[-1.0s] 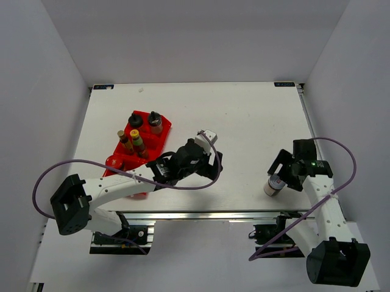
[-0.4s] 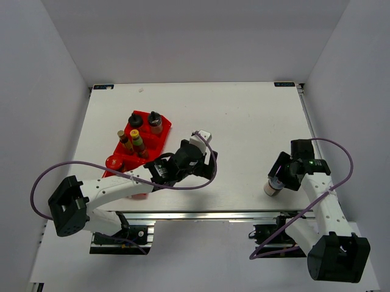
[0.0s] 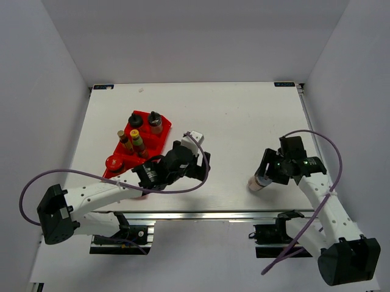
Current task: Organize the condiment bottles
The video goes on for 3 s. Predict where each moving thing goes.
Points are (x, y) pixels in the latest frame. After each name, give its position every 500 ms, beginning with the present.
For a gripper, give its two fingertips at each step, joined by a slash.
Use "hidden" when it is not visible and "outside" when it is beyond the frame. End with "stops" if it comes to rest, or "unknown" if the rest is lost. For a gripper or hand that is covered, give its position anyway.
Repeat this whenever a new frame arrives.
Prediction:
small spice jar: (258, 182) (212, 175) (172, 170) (144, 173) (138, 174) (138, 178) hidden
robot's left gripper: (190, 159)/(209, 167) (163, 163)/(184, 164) (124, 173)/(146, 164) (114, 170)/(134, 159) (112, 170)/(132, 159) (112, 170)/(132, 159) (118, 169)/(137, 158)
robot's right gripper: (256, 174)/(270, 179) (211, 166)/(226, 164) (165, 165)/(179, 159) (137, 167)/(149, 159) (128, 170)/(139, 162) (124, 175)/(137, 163) (130, 163)/(146, 151)

